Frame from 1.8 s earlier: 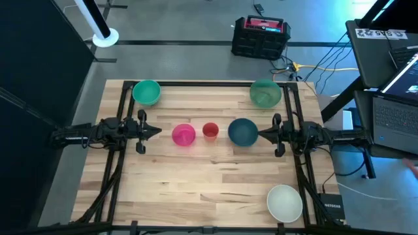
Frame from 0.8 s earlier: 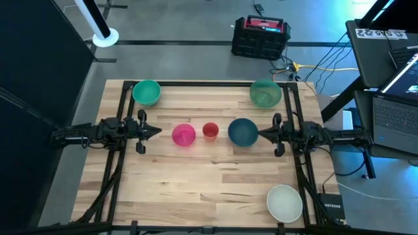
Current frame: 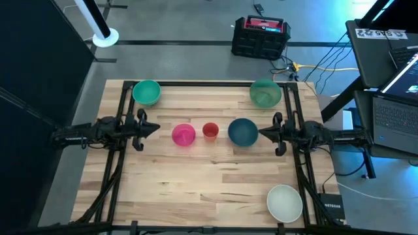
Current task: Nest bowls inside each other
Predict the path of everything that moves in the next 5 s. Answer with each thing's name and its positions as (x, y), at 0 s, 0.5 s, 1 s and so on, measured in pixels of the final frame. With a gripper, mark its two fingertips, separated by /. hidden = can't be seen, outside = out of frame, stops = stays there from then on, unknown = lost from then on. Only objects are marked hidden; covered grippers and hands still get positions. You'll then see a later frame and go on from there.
dark teal bowl: (243, 133) (243, 133) (243, 133) (243, 133) (243, 133) (245, 125) (249, 110) (255, 103) (258, 98) (251, 108) (249, 131)
translucent green bowl: (265, 94) (265, 94) (265, 94) (265, 94) (265, 94) (265, 94) (264, 95) (262, 96) (259, 98) (251, 109) (248, 131)
robot's right gripper: (259, 130)/(259, 130) (264, 112)/(264, 112) (254, 105)/(255, 105) (250, 117)/(255, 111) (246, 124)/(250, 118) (249, 123)/(249, 123) (270, 92)/(270, 92) (276, 87)/(276, 87) (268, 97)/(270, 96) (258, 114)/(262, 112) (250, 128)/(253, 125)

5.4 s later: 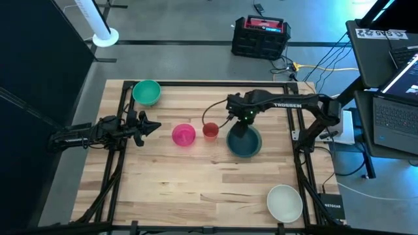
white bowl: (285, 203) (285, 203) (285, 203) (285, 203) (275, 200) (263, 188) (255, 170) (246, 152) (243, 145) stops
robot's left gripper: (161, 125)/(161, 125) (161, 125)/(161, 125) (161, 125)/(161, 125) (161, 125)/(161, 125) (161, 125)/(161, 125) (161, 125)/(161, 125) (161, 125)/(161, 125) (161, 125)/(161, 125) (160, 123)/(160, 123) (153, 106)/(154, 108) (148, 98)/(151, 103)
robot's right gripper: (240, 129)/(243, 125) (254, 158)/(254, 153) (282, 190)/(282, 184) (282, 188)/(282, 182) (279, 187)/(279, 187) (250, 158)/(250, 158) (249, 130)/(249, 130) (249, 137)/(250, 135) (246, 136)/(249, 130) (246, 136)/(249, 128) (249, 151)/(252, 143)

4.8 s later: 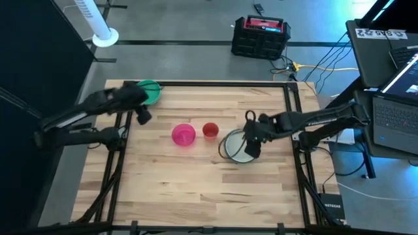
bright green bowl: (146, 93) (146, 93) (146, 93) (146, 93) (152, 94) (186, 106) (220, 118) (237, 131) (240, 139) (243, 145) (241, 145)
robot's left gripper: (146, 100)/(149, 104) (153, 91)/(155, 96) (153, 96)/(155, 101) (155, 98)/(157, 102) (157, 103)/(157, 103) (177, 109)/(177, 109) (217, 131)/(217, 131) (233, 152)/(233, 152) (236, 156)/(236, 156) (237, 154)/(235, 158) (234, 154)/(231, 159)
robot's right gripper: (248, 143)/(251, 135) (252, 159)/(256, 151) (253, 161)/(257, 153) (253, 161)/(257, 154) (254, 159)/(259, 152) (260, 166)/(265, 159) (274, 180)/(278, 173) stops

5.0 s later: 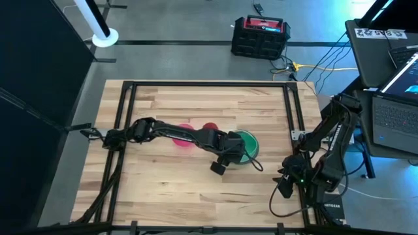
robot's left gripper: (234, 154)/(231, 159) (240, 150)/(237, 155) (242, 150)/(240, 155) (239, 155)/(239, 155) (232, 154)/(232, 154) (234, 154)/(233, 155) (236, 149)/(234, 152) (201, 127)/(201, 131) (179, 128)/(179, 131) (179, 118)/(180, 121) (183, 121)/(184, 124)

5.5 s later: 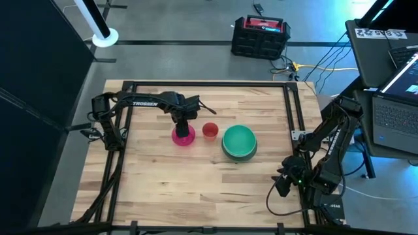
pink bowl: (184, 135) (184, 136) (196, 136) (218, 135) (239, 135) (238, 139) stops
robot's left gripper: (184, 123)/(185, 126) (186, 127)/(186, 127) (190, 120)/(190, 120) (232, 115)/(232, 115) (239, 125)/(239, 125) (237, 131)/(237, 131) (236, 122)/(237, 127) (221, 115)/(221, 115) (199, 118)/(199, 118) (204, 128)/(204, 130) (208, 134)/(207, 137)
robot's right gripper: (272, 177)/(277, 171) (272, 177)/(277, 171) (273, 176)/(278, 170) (273, 174)/(278, 168) (273, 177)/(277, 170) (273, 176)/(278, 169) (273, 176)/(277, 169) (271, 174)/(275, 167) (267, 168)/(272, 162) stops

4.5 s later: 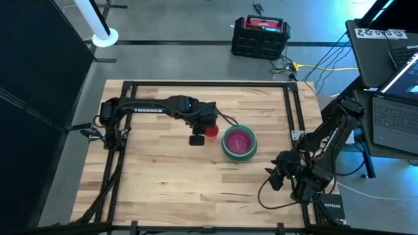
red cup: (210, 132) (210, 132) (210, 132) hidden hidden hidden (204, 143) stops
robot's left gripper: (204, 128)/(204, 130) (208, 134)/(207, 137) (207, 136)/(206, 138) (202, 144)/(202, 144) (202, 150)/(202, 150) (203, 148)/(202, 150) (207, 143)/(206, 145) (212, 124)/(212, 124) (198, 114)/(198, 114) (194, 115)/(194, 115) (193, 115)/(194, 115)
robot's right gripper: (266, 168)/(271, 162) (266, 169)/(271, 162) (266, 169)/(272, 163) (267, 169)/(272, 163) (267, 169)/(273, 162) (267, 169)/(273, 162) (267, 169)/(272, 162) (266, 153)/(266, 153) (279, 127)/(279, 127) (279, 142)/(279, 142) (276, 115)/(276, 115)

